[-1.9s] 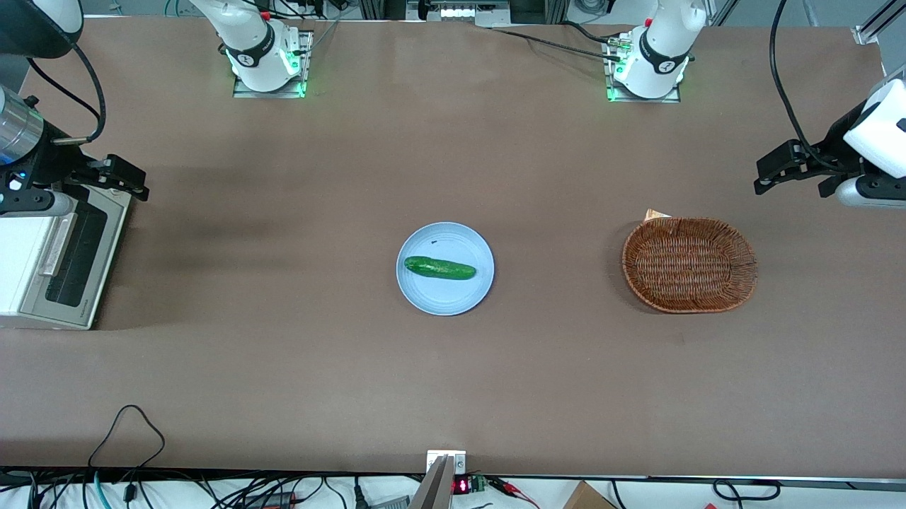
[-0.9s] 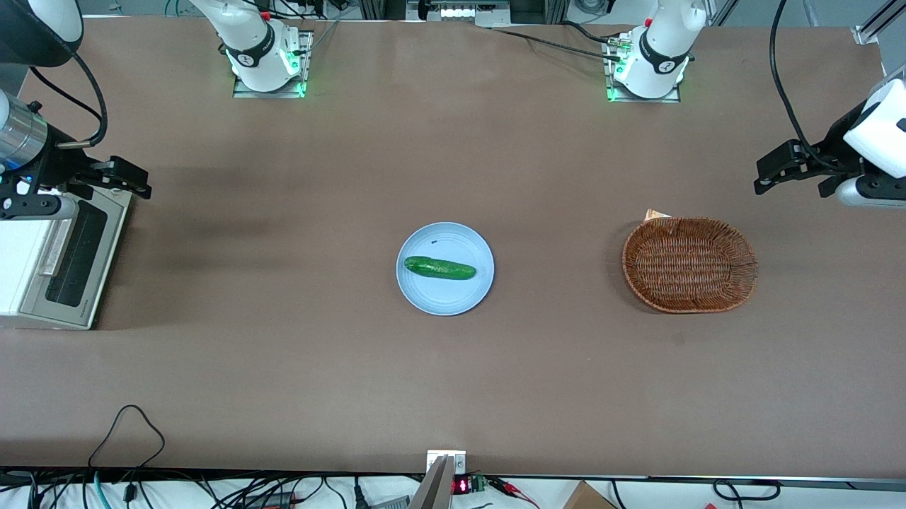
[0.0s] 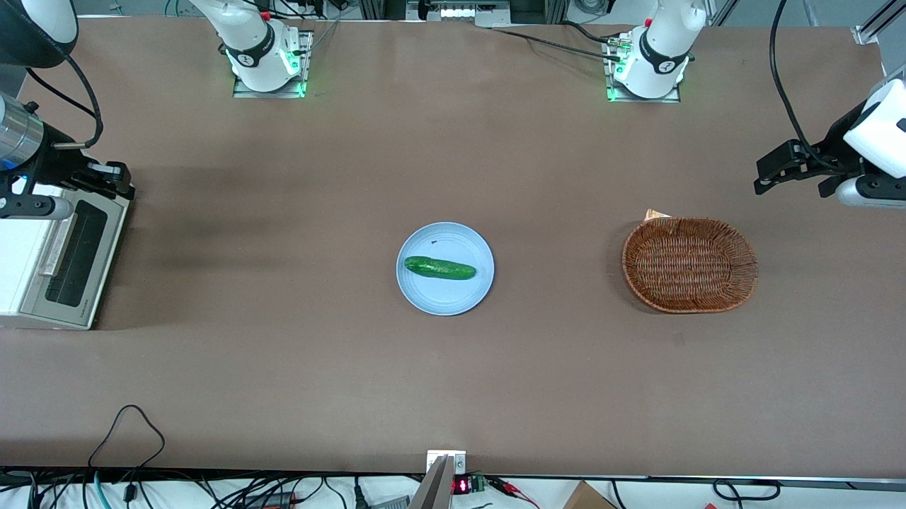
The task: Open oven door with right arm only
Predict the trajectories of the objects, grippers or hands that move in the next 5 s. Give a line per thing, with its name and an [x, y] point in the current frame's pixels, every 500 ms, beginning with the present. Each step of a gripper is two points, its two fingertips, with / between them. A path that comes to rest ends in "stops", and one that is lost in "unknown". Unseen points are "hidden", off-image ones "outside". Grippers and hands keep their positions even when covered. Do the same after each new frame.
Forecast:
gripper: [115, 194]/[131, 195] [122, 196]/[123, 196] [101, 204]/[102, 205] [79, 217]/[80, 217] [68, 236]/[68, 237] [52, 248]/[53, 248] [47, 241]/[48, 241] [49, 239]/[50, 239] stops

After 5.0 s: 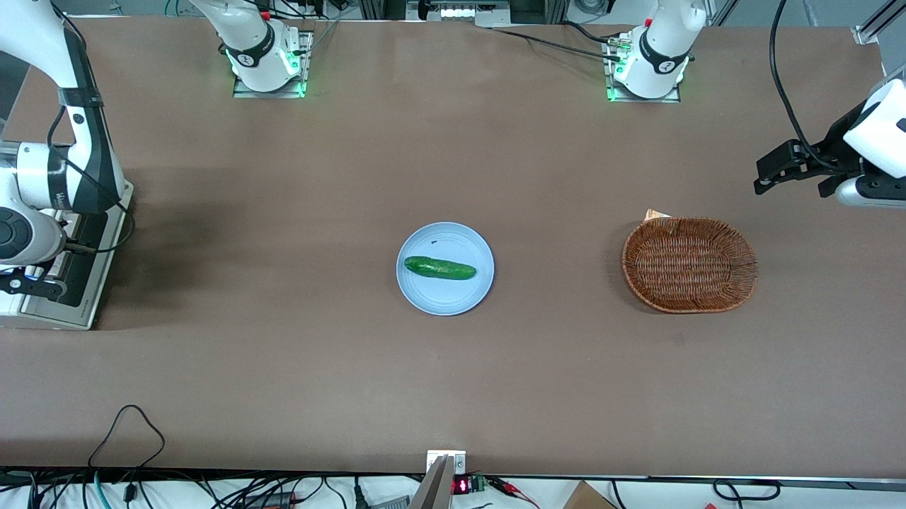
oven door with glass window: [76, 256] [79, 256] [82, 256] [86, 256] [90, 256] [97, 256] [107, 257] [116, 258] [124, 260] [130, 262] [134, 264]
gripper: [55, 242]/[56, 242] [60, 243]/[61, 243] [74, 245]/[74, 245] [81, 247]/[82, 247] [97, 250]/[97, 250] [110, 252]/[110, 252] [128, 256]/[128, 256] [143, 260]/[144, 260] [157, 264]/[157, 264] [164, 267]/[164, 267] [170, 269]/[171, 269]

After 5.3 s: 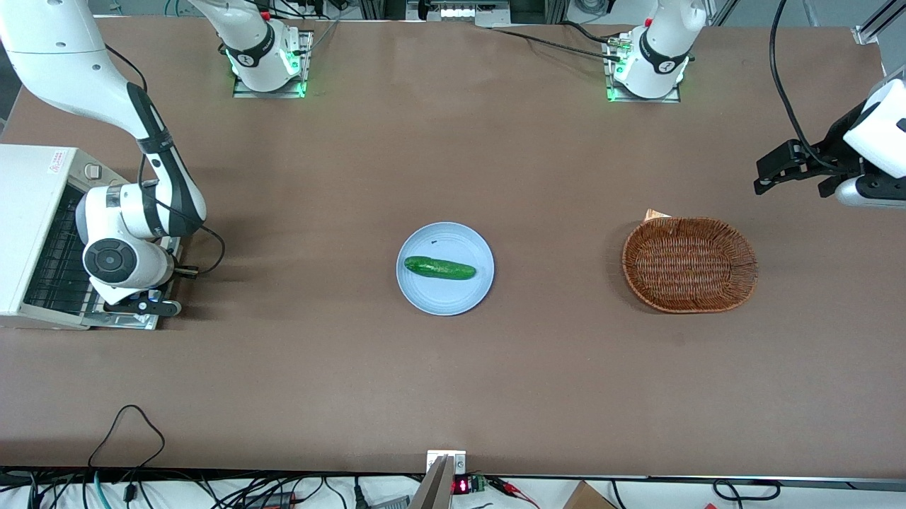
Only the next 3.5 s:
gripper: [174, 271]/[175, 271] [175, 271]/[178, 271] [176, 269]/[199, 272] [184, 265]/[222, 273] [192, 263]/[230, 272] [172, 254]/[215, 265] [159, 226]/[204, 235] [139, 192]/[187, 198]

